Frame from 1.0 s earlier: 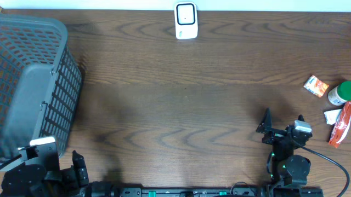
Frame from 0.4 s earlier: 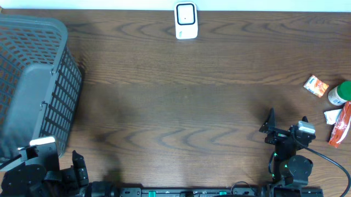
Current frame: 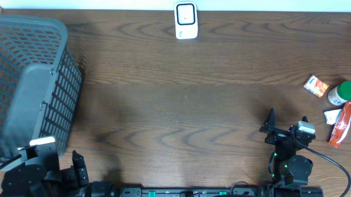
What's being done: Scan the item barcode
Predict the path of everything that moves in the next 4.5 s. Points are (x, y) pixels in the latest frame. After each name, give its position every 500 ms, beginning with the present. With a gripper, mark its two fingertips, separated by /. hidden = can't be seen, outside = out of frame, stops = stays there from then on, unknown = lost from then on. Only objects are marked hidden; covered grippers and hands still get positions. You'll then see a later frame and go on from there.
robot's left gripper: (29, 156)/(73, 148) (61, 118)/(101, 120) (88, 109)/(119, 112) (86, 112)/(116, 111) stops

